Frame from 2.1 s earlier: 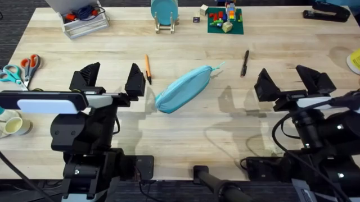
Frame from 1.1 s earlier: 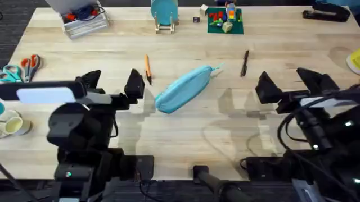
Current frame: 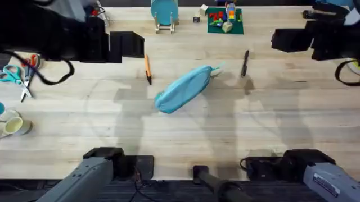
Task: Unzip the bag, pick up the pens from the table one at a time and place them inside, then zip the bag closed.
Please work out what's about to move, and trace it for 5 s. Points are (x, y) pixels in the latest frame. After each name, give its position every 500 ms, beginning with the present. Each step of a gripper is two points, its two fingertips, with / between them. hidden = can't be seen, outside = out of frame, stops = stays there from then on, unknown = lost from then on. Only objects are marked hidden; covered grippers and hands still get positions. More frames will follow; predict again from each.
robot's left gripper: (102, 53)/(136, 53) (119, 59)/(153, 75) (121, 58)/(154, 78) (128, 70)/(158, 87) (151, 84)/(173, 98) (156, 93)/(175, 109) (158, 92)/(176, 107) (159, 91)/(176, 105) (168, 94)/(169, 94) stops
robot's right gripper: (277, 36)/(312, 33) (277, 35)/(312, 33) (277, 35)/(312, 33) (277, 35)/(312, 33) (277, 35)/(312, 33) (277, 35)/(312, 33) (277, 35)/(312, 33) (277, 35)/(312, 33) (277, 35)/(312, 33) (263, 41)/(293, 30) (265, 44)/(279, 25)

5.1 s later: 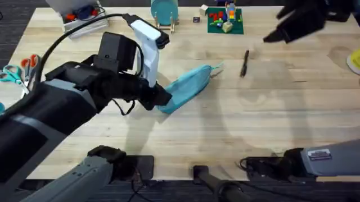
robot's right gripper: (266, 37)/(278, 15) (261, 14)/outside (252, 22)/outside (233, 43)/(224, 15) (231, 47)/(221, 21) (222, 56)/(209, 33) (232, 66)/(216, 47) (231, 65)/(215, 46) (228, 69)/(211, 50) (225, 74)/(209, 56) (216, 75)/(203, 58)

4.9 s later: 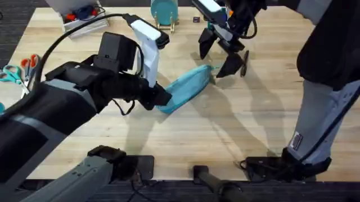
robot's right gripper: (217, 76)/(203, 59) (213, 70)/(208, 64) (212, 69)/(212, 69) (215, 63)/(215, 63) (212, 54)/(212, 54) (205, 58)/(205, 58) (194, 64)/(194, 64) (183, 73)/(183, 73) (178, 77)/(178, 77) (175, 77)/(175, 77) (183, 84)/(166, 65)

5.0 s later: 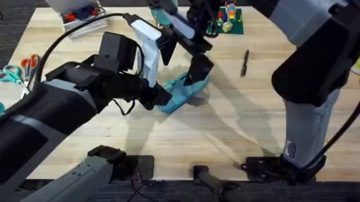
robot's left gripper: (168, 94)/(168, 94) (168, 94)/(168, 94) (161, 83)/(178, 99) (151, 81)/(174, 97) (136, 79)/(166, 92) (132, 79)/(164, 87) stops
robot's right gripper: (183, 84)/(166, 65) (200, 64)/(186, 42) (205, 59)/(190, 36) (207, 60)/(193, 36) (209, 60)/(195, 37) (208, 58)/(194, 34) (202, 49)/(202, 49) (197, 56)/(197, 56) (195, 59)/(195, 59) (196, 63)/(196, 63) (196, 70)/(196, 70)

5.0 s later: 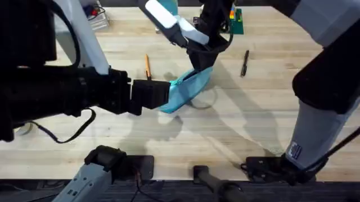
robot's left gripper: (131, 79)/(163, 86) (131, 79)/(163, 86) (129, 91)/(161, 98) (129, 91)/(161, 98) (129, 91)/(161, 98) (129, 91)/(161, 98) (129, 91)/(161, 98) (127, 69)/(160, 76) stops
robot's right gripper: (196, 70)/(196, 70) (194, 75)/(194, 75) (193, 77)/(193, 77) (194, 78)/(191, 75) (201, 85)/(185, 68) (199, 82)/(184, 64) (210, 63)/(197, 39) (221, 37)/(224, 12) (247, 19)/(268, 18) (255, 16)/(277, 20) (257, 23)/(288, 28)

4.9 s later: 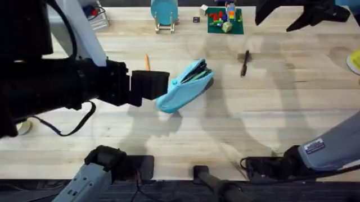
black pen: (245, 63) (245, 63) (245, 63) (245, 63) (244, 63) (243, 63) (243, 65) (253, 42) (255, 23) (229, 19) (219, 40)
robot's right gripper: (259, 22)/(287, 28) (248, 32)/(275, 39) (239, 50)/(261, 59) (234, 59)/(256, 68) (238, 62)/(246, 65) (242, 64)/(242, 64) (242, 65)/(242, 65) (257, 46)/(257, 46) (255, 12)/(255, 12) (227, 18)/(227, 18) (218, 42)/(218, 42)

